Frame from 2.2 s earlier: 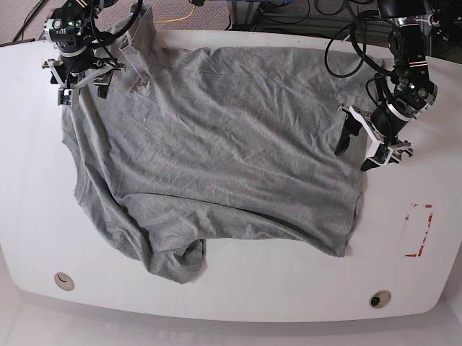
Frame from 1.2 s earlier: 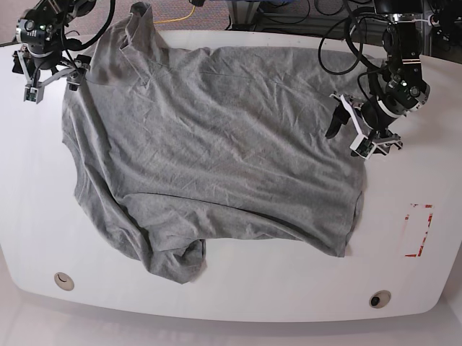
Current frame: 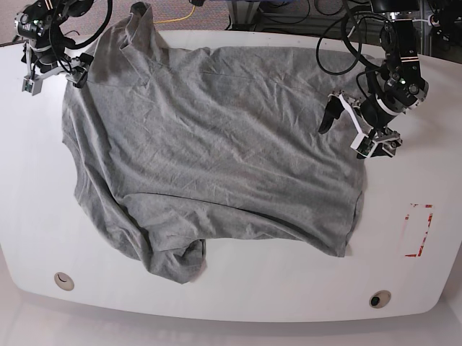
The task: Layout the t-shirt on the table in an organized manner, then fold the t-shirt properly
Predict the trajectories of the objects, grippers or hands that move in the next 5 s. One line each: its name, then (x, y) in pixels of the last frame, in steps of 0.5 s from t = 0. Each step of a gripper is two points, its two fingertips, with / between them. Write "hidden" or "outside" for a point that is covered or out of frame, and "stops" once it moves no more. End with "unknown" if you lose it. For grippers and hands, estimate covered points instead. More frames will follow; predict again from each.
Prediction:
robot's left gripper: (356, 157)/(322, 135) (368, 149)/(333, 126) (402, 126)/(366, 112) (403, 115)/(367, 100) (385, 112)/(350, 94) (373, 107)/(340, 88) (377, 105)/(352, 92) (386, 130)/(360, 118) (380, 126)/(355, 116) (379, 125)/(354, 115) (368, 134)/(342, 122)

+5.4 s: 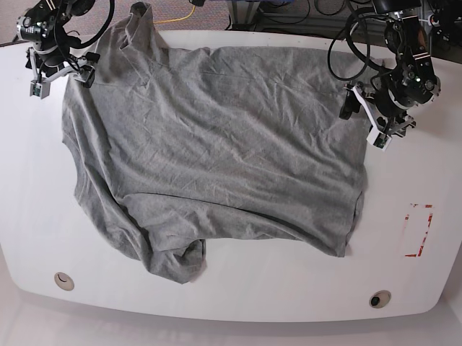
robot's left gripper: (372, 135)/(346, 122) (375, 125)/(351, 115) (364, 130)/(340, 118) (361, 137)/(337, 125) (357, 136)/(333, 123) (352, 126)/(328, 113) (353, 121)/(329, 107) (365, 120)/(341, 107) (367, 116)/(342, 103) (361, 113)/(348, 106) (356, 111)/(354, 110)

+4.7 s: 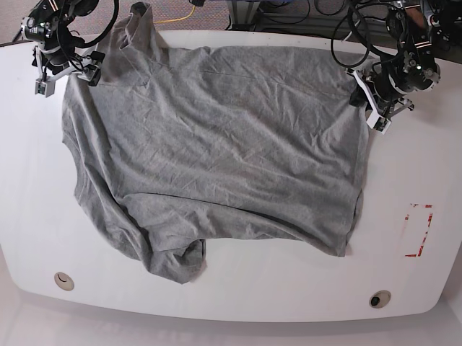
robot's left gripper: (357, 111)/(352, 108) (358, 114)/(356, 113) (364, 122)/(353, 116) (365, 121)/(352, 114) (359, 118)/(358, 117) (359, 118)/(358, 118) (354, 134)/(353, 133) stops
robot's right gripper: (92, 85)/(62, 75) (92, 85)/(62, 75) (92, 85)/(62, 75) (92, 85)/(62, 75) (92, 85)/(62, 75) (92, 85)/(62, 75) (79, 99)/(47, 90) (56, 105)/(28, 92) (62, 85)/(36, 69) (72, 92)/(49, 76) (74, 95)/(55, 78)

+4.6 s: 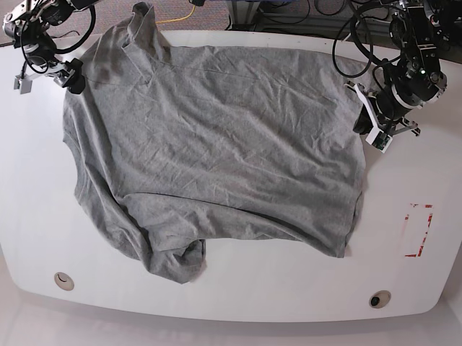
grey t-shirt: (213, 147) (213, 147) (213, 147) (213, 147) (214, 147) (215, 147) (213, 144) (215, 156) (221, 177) (238, 207) (243, 241)
robot's left gripper: (356, 135)/(355, 134) (356, 135)/(356, 134) (356, 135)/(355, 134) (356, 135)/(355, 134) (356, 134)/(355, 134) (355, 128)/(355, 127) (355, 125)/(354, 125) (365, 160)/(365, 159) (376, 225)/(375, 224) (392, 290)/(392, 290) outside
robot's right gripper: (76, 91)/(55, 75) (74, 94)/(56, 77) (85, 88)/(63, 73) (93, 93)/(71, 80) (99, 91)/(91, 87) (100, 89)/(95, 86) (94, 86)/(92, 85) (72, 111)/(70, 111) (62, 154)/(60, 154) (52, 207)/(51, 208) (48, 276)/(46, 276)

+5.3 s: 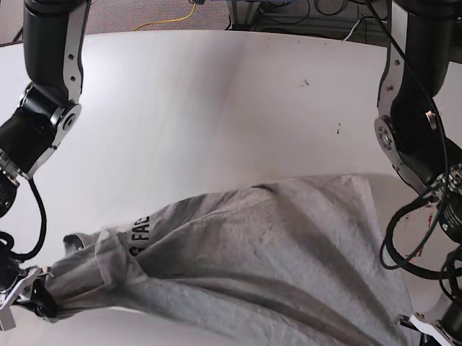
grey t-shirt: (246, 262) (253, 296) (245, 314) (241, 302) (237, 260) (233, 219) (233, 200) (234, 188) (234, 175) (236, 170) (236, 170)
robot's left gripper: outside outside outside outside (432, 336)/(431, 336) (422, 257)/(421, 257) (406, 192)/(405, 192) (407, 140)/(406, 139) (402, 109)/(401, 109) (404, 100)/(402, 99) (417, 105)/(395, 97)
robot's right gripper: (51, 311)/(49, 311) outside outside (35, 284)/(34, 284) (69, 228)/(67, 228) (100, 174)/(98, 174) (117, 141)/(116, 141) (119, 115)/(117, 115) (122, 95)/(120, 95) (133, 89)/(111, 95) (128, 93)/(93, 101)

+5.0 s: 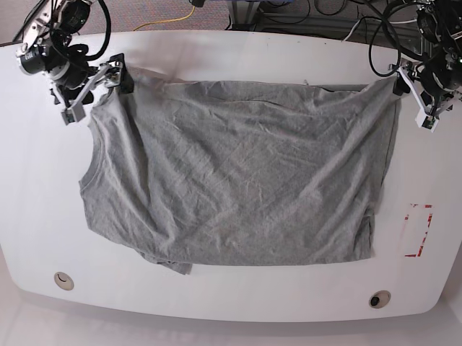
robot's left gripper: (417, 105)/(395, 97) (417, 109)/(395, 100) (420, 106)/(399, 98) (402, 103)/(386, 95) (402, 99)/(381, 90) (418, 102)/(395, 93) (408, 96)/(385, 86) (406, 92)/(384, 83) (400, 93)/(380, 84) (392, 97)/(382, 92) (389, 99)/(383, 96)
robot's right gripper: (128, 93)/(93, 101) (114, 95)/(80, 98) (138, 82)/(106, 83) (139, 86)/(116, 88) (144, 86)/(116, 89) (149, 85)/(119, 89) (149, 85)/(119, 89) (149, 85)/(119, 89) (147, 89)/(118, 93) (143, 92)/(120, 95) (128, 89)/(124, 89)

